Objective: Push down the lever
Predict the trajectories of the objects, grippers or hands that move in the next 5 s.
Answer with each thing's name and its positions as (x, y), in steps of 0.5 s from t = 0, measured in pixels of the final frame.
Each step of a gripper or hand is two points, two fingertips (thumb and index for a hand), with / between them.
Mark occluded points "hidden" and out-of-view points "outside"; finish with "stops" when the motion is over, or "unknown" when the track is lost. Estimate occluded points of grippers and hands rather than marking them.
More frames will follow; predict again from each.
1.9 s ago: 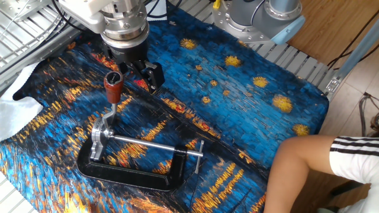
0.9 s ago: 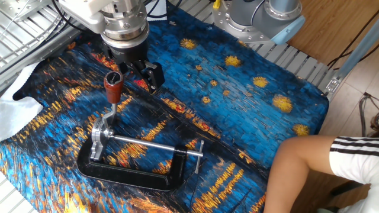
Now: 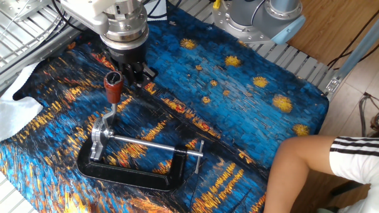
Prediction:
gripper: (136, 85)/(136, 84) (137, 85)/(136, 84) (139, 79)/(139, 79) (142, 68)/(142, 67) (143, 65)/(142, 64) (143, 67)/(143, 67) (142, 68)/(142, 68) (138, 69)/(138, 69) (137, 70)/(136, 70) (135, 68)/(135, 68) (132, 72)/(132, 72)

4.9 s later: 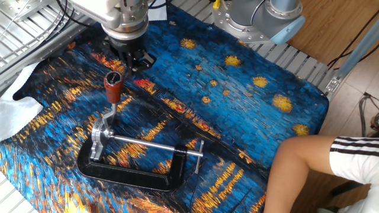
metal lever with red handle: (107, 115) (107, 115) (101, 121) (98, 125) (103, 126) (102, 129) (100, 134) (98, 141) (95, 150) (95, 156) (95, 160)
black C-clamp: (139, 164) (139, 164) (136, 166) (135, 168) (137, 172) stops
human hand: outside outside outside (181, 164)/(167, 153) (184, 176)/(169, 159) stops
gripper: (133, 71)/(133, 71) (128, 79)/(128, 79) (122, 85)/(122, 85) (118, 89)/(117, 89) (111, 86)/(110, 85) (112, 93)/(111, 93) (116, 103)/(115, 103) (112, 118)/(111, 118) (107, 136)/(106, 136) (103, 154)/(103, 154) (103, 163)/(102, 163)

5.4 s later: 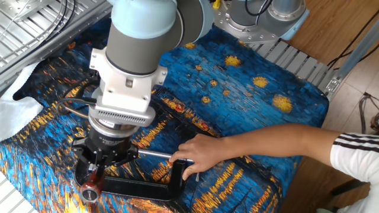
metal lever with red handle: (95, 164) (96, 163) (97, 162) (97, 162) (97, 163) (98, 166) (100, 168) (102, 170) stops
gripper: (101, 170)/(101, 170) (104, 166)/(103, 166) (117, 150)/(117, 150) (114, 149)/(113, 149) (109, 159)/(108, 159) (103, 169)/(103, 169) (102, 179)/(102, 179) (104, 184)/(103, 184) (104, 187)/(104, 187) (104, 188)/(103, 188) (102, 182)/(101, 182)

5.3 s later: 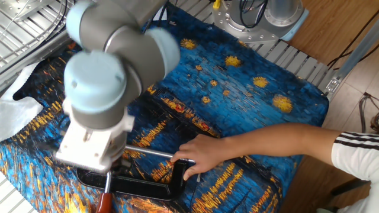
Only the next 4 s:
human hand: (185, 179)/(171, 161) (183, 172)/(171, 161) (205, 170)/(193, 156) (214, 180)/(214, 169) (213, 179)/(213, 168) (213, 177)/(213, 166) (211, 174)/(212, 167) (210, 173)/(211, 166) (208, 172)/(210, 165)
gripper: (106, 171)/(106, 171) (118, 157)/(118, 157) (121, 165)/(121, 165) (128, 147)/(127, 147) (140, 146)/(139, 146) (136, 157)/(136, 157) (126, 128)/(126, 127) (120, 96)/(120, 96) (128, 91)/(128, 91)

